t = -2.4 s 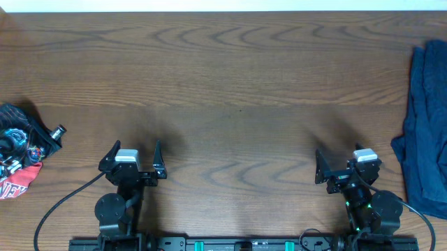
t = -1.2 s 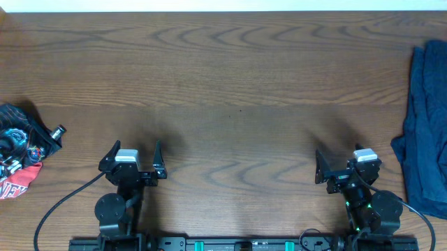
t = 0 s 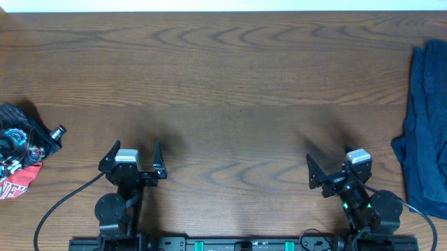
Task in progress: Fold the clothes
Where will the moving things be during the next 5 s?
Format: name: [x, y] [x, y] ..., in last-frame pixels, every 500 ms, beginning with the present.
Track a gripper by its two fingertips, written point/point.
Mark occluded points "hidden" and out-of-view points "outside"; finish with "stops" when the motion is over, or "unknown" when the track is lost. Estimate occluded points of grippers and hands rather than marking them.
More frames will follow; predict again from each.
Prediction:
dark blue shorts: [429, 125] [429, 125] [429, 125] [429, 125] [429, 125] [429, 125] [429, 125] [428, 124] [428, 124] [414, 115] [399, 106]
robot's right gripper: [308, 155]/[342, 145] [307, 145]/[337, 142] [310, 116]/[340, 122] [369, 113]/[404, 131] [411, 111]/[440, 137] [444, 136]/outside [438, 148]/outside [440, 156]/[440, 156] outside [430, 85]/[430, 85] [359, 70]/[359, 70]

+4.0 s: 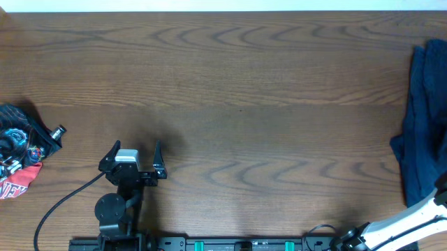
dark blue shorts: [428, 124] [414, 115] [399, 106] [368, 101] [320, 113] [297, 118] [293, 119] [293, 119] [293, 119] [293, 119] [284, 121]
robot's left gripper: [121, 138]/[158, 140] [120, 138]/[158, 140] [116, 134]/[155, 135] [116, 134]/[155, 135] [117, 135]/[156, 136] [118, 135]/[157, 137] [131, 135]/[167, 140] [132, 119]/[167, 120] [173, 131]/[196, 127] [191, 137]/[211, 133] [190, 128]/[191, 128]
robot's right gripper: outside [430, 85]/[430, 85] [359, 70]/[359, 70] [278, 70]/[278, 70] [219, 92]/[219, 92] [209, 88]/[241, 75] [277, 69]/[312, 69] [277, 69]/[311, 69] [300, 73]/[334, 76] [328, 72]/[364, 80] [328, 74]/[363, 82]

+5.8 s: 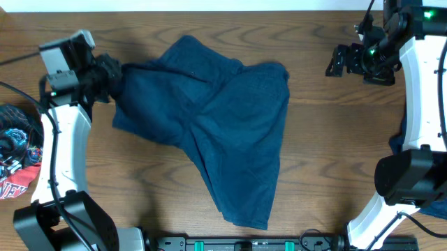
dark blue shorts: [217, 120] [217, 120] [217, 120] [217, 120] [240, 116] [288, 108] [305, 106] stops
robot's left gripper: [114, 59]/[118, 57] [128, 92]/[153, 76] [154, 106]/[182, 93] [164, 106]/[193, 95] [164, 107]/[193, 97] [172, 109]/[202, 100] [194, 113]/[225, 110] [230, 154]/[260, 159] [238, 157]/[265, 163] [224, 136]/[253, 139] [238, 140]/[243, 141]
robot's right gripper: [327, 73]/[362, 80] [320, 68]/[350, 71] [276, 88]/[301, 88] [271, 74]/[281, 74] [289, 73]/[289, 73] [380, 95]/[380, 95] [381, 101]/[381, 101] stops

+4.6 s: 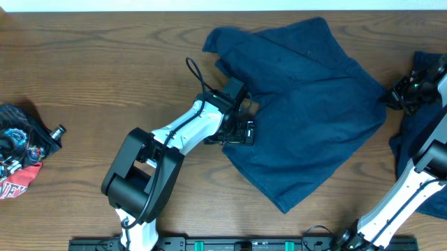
dark blue shorts: [303, 105] [304, 105] [291, 96] [268, 93] [260, 94] [257, 96] [256, 98] [261, 102] [269, 105] [281, 107] [279, 105]
robot's left gripper: [224, 136]/[253, 139] [241, 142]/[242, 142] [204, 115]/[205, 115] [170, 101]/[179, 99] [180, 120]/[207, 114] [191, 110]/[198, 109] [176, 98]/[187, 95] [173, 104]/[185, 101] [179, 107]/[193, 103] [180, 107]/[198, 102] [181, 106]/[198, 101]
robot's right gripper: [382, 101]/[382, 101] [382, 101]/[382, 101] [377, 103]/[377, 103] [350, 92]/[350, 92] [339, 81]/[339, 81] [333, 86]/[333, 86] [338, 111]/[338, 111] [336, 118]/[336, 118] [360, 118]/[360, 118] [356, 95]/[354, 116] [349, 82]/[366, 104]

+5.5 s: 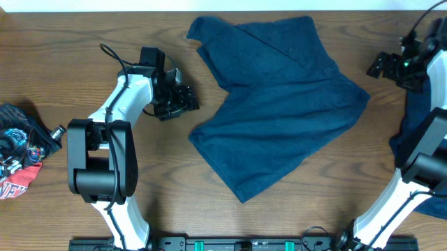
dark blue shorts: [277, 103] [277, 103] [277, 103] [277, 100] [263, 94] [239, 92] [239, 92] [238, 92] stops
robot's left gripper: [181, 110]/[200, 104] [190, 114]/[212, 110] [206, 163]/[220, 163] [204, 145]/[219, 142] [192, 122]/[193, 122] [155, 103]/[156, 103] [144, 103]/[153, 99] [164, 146]/[175, 143] [164, 158]/[176, 154] [164, 158]/[177, 154] [152, 160]/[182, 150]
robot's right gripper: [369, 72]/[399, 83] [368, 56]/[399, 64] [352, 48]/[382, 56] [320, 46]/[353, 46] [314, 55]/[350, 54] [308, 59]/[344, 56] [324, 54]/[361, 54] [318, 107]/[348, 114] [303, 124]/[329, 134] [292, 123]/[292, 123] [294, 124]/[294, 124]

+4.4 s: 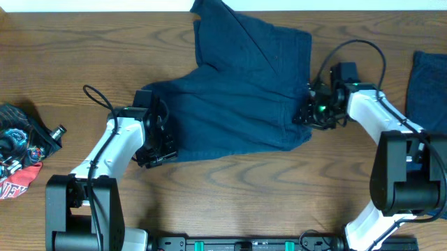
dark blue shorts: [235, 92] [235, 92] [235, 92] [235, 91] [239, 91] [240, 81] [251, 88] [261, 102] [260, 101] [255, 81] [261, 51]
robot's left gripper: [164, 158]/[176, 154] [156, 160]/[180, 152] [151, 150]/[180, 139] [166, 142]/[167, 141] [180, 136]/[180, 136] [166, 128]/[166, 128] [127, 91]/[128, 91] [79, 104]/[81, 104] [130, 55]/[131, 55] [164, 47]/[165, 47] outside
robot's right gripper: [294, 122]/[298, 123] [293, 124]/[293, 124] [297, 125]/[297, 125] [297, 126]/[297, 126] [297, 127]/[297, 127] [316, 99]/[316, 99] [348, 48]/[348, 48] [388, 44]/[388, 44] [356, 32]/[356, 32] [345, 41]/[345, 41] outside

